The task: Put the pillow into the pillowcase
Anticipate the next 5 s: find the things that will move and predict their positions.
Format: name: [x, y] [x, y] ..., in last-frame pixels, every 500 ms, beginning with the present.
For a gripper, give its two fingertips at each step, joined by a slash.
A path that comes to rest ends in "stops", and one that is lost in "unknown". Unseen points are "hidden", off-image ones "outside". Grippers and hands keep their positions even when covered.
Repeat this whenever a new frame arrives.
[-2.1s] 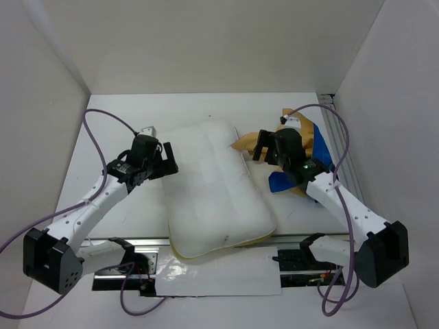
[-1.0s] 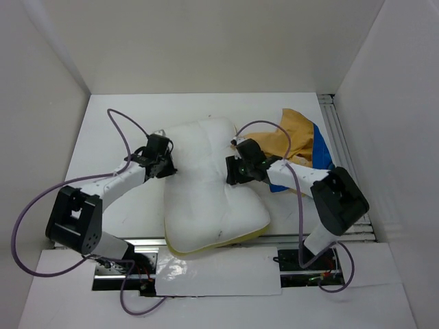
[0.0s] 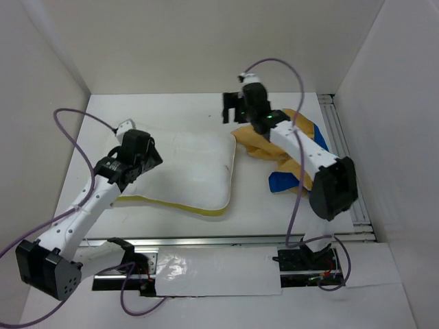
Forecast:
white pillow with yellow edge: [165, 169] [165, 169] [165, 169] [165, 169] [165, 169] [165, 169] [165, 169] [165, 169] [165, 169] [165, 169] [131, 167]
orange and blue pillowcase: [294, 151] [294, 151] [293, 151] [292, 151] [297, 123] [305, 108] [281, 135] [266, 160] [292, 171] stops
robot's left gripper: [144, 164]/[158, 157] [226, 128]/[246, 135] [241, 131]/[256, 138] [247, 136]/[247, 136] [233, 81]/[233, 81] [130, 45]/[130, 45] [136, 40]/[136, 40] [195, 57]/[210, 57] [191, 89]/[214, 90] [162, 177]/[184, 176] [130, 178]/[143, 166]
robot's right gripper: [223, 115]/[245, 112] [298, 146]/[320, 156] [307, 156]/[328, 168] [323, 162]/[323, 162] [352, 103]/[352, 103] outside [414, 46]/[414, 46] [336, 110]/[336, 110] [296, 116]/[319, 120] [245, 161]/[267, 158] [231, 210]/[251, 199]

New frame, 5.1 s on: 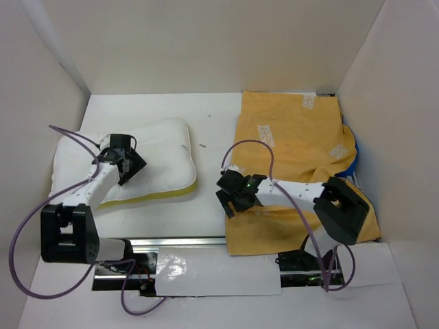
orange and blue pillowcase: [295, 173] [288, 167] [281, 161] [275, 157] [272, 159] [269, 160] [268, 160] [268, 160] [267, 158] [264, 149] [262, 144]
robot's left gripper: [127, 178]/[141, 166] [131, 169]/[151, 157] [180, 166]/[202, 165] [222, 172]/[243, 175] [221, 153]/[239, 153] [230, 137]/[247, 135] [218, 132]/[238, 133] [216, 173]/[236, 175] [229, 171]/[229, 171] [216, 136]/[216, 136] [217, 136]/[228, 139]
robot's right gripper: [232, 212]/[252, 201] [207, 164]/[220, 161] [218, 123]/[237, 124] [284, 158]/[302, 167] [284, 179]/[298, 187] [250, 189]/[268, 192] [267, 116]/[288, 122] [270, 124]/[289, 120] [284, 123]/[284, 123] [312, 131]/[312, 131] [301, 125]/[315, 128]

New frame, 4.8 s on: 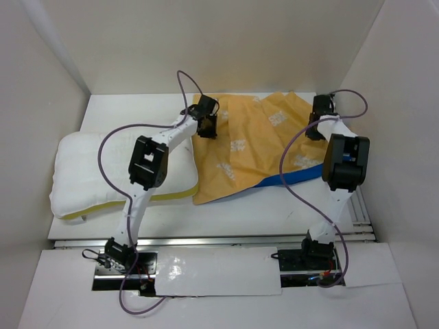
white pillow with yellow edge: [124, 169] [124, 169] [124, 169] [123, 169] [126, 166] [146, 162] [162, 158] [171, 152] [175, 146] [177, 147] [181, 146]
orange and blue pillowcase: [262, 144] [263, 145] [263, 145] [263, 145] [263, 145] [265, 144] [265, 144] [266, 146] [267, 149] stops
robot's left gripper: [211, 137]/[215, 138] [187, 126]/[210, 126] [170, 154]/[191, 152] [175, 154]/[175, 154] [174, 149]/[174, 149] [195, 152]/[195, 152] [212, 158]/[212, 158] [223, 146]/[223, 146] [221, 135]/[221, 135] [222, 140]/[222, 140] [228, 139]/[230, 138]
robot's right gripper: [313, 139]/[313, 139] [277, 123]/[300, 124] [240, 143]/[261, 139] [225, 144]/[245, 140] [244, 146]/[250, 145] [244, 135]/[244, 135] [237, 133]/[237, 133] [236, 135]/[236, 135] [240, 144]/[240, 144] [236, 157]/[236, 157] [233, 153]/[233, 153]

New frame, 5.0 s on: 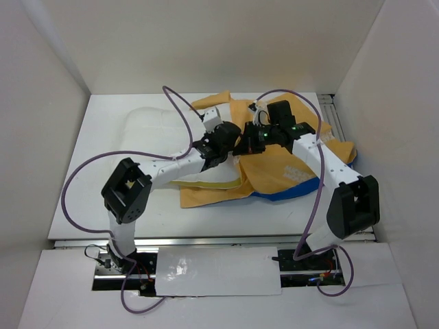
white pillow with yellow edge: [182, 146] [181, 150] [182, 151] [190, 152] [198, 152] [200, 155] [199, 160] [199, 163] [202, 161] [201, 164] [196, 163]
orange and blue pillowcase: [270, 149] [274, 152] [276, 154] [277, 152] [279, 151] [280, 154] [279, 159] [279, 162] [279, 162] [279, 164] [270, 160]
robot's left gripper: [226, 140]/[231, 138] [203, 150]/[225, 150] [198, 183]/[216, 190] [215, 177]/[215, 177] [227, 166]/[227, 166] [230, 168]/[230, 168] [201, 175]/[224, 175] [182, 124]/[202, 117] [199, 136]/[199, 136] [195, 136]/[195, 136] [187, 128]/[187, 128]
robot's right gripper: [234, 153]/[234, 153] [249, 157]/[249, 157] [245, 159]/[245, 159] [240, 158]/[240, 158] [224, 152]/[224, 152] [227, 149]/[227, 149] [233, 173]/[250, 170] [246, 137]/[270, 136] [234, 120]/[255, 121] [242, 121]/[242, 121] [195, 119]/[195, 119]

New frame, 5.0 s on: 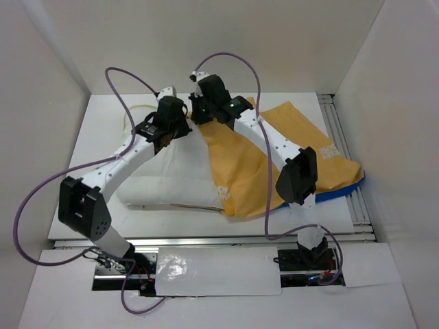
white pillow with yellow edge: [195, 163] [194, 163] [198, 174] [198, 175] [197, 173] [189, 161] [189, 161] [189, 161] [189, 161] [189, 158] [192, 155]
orange and blue pillowcase: [270, 160] [266, 158] [263, 162] [263, 163] [261, 160] [248, 136] stops
robot's left gripper: [187, 127]/[187, 127] [186, 128]/[186, 128] [178, 147]/[198, 136] [186, 185]/[208, 191] [191, 198]/[211, 209] [189, 191]/[209, 202] [195, 183]/[213, 195] [192, 182]/[211, 192] [187, 180]/[206, 191] [191, 180]/[192, 180] [197, 170]/[197, 170]
robot's right gripper: [192, 119]/[192, 119] [179, 112]/[179, 112] [184, 125]/[203, 123] [233, 171]/[255, 167] [229, 175]/[249, 171] [223, 146]/[242, 143] [237, 160]/[259, 156] [233, 184]/[254, 178] [229, 176]/[245, 173] [239, 174]/[239, 174] [225, 168]/[225, 168]

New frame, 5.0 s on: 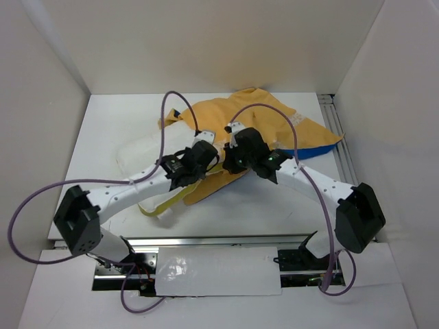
white pillow with yellow edge: [192, 155] [206, 150] [208, 158] [209, 161] [209, 161] [209, 160] [208, 157] [205, 150] [203, 136] [199, 140] [198, 142]
orange and blue pillowcase: [249, 136] [262, 143] [266, 151] [267, 153] [270, 153] [270, 153] [268, 152] [255, 140] [224, 108] [221, 115] [219, 121]
robot's left gripper: [198, 168]/[198, 168] [207, 148]/[207, 148] [201, 167]/[211, 169] [174, 162]/[196, 160] [154, 143]/[174, 137] [173, 142]/[173, 142] [173, 140]/[173, 140] [174, 129]/[174, 129] [182, 127]/[182, 127] [163, 146]/[178, 140] [183, 160]/[203, 164]
robot's right gripper: [223, 166]/[223, 166] [206, 155]/[206, 155] [214, 173]/[223, 166] [227, 163]/[246, 155] [202, 118]/[222, 110] [196, 119]/[212, 113] [201, 113]/[201, 113] [180, 90]/[180, 90] [165, 98]/[165, 98] [157, 122]/[178, 114] [217, 128]/[239, 126]

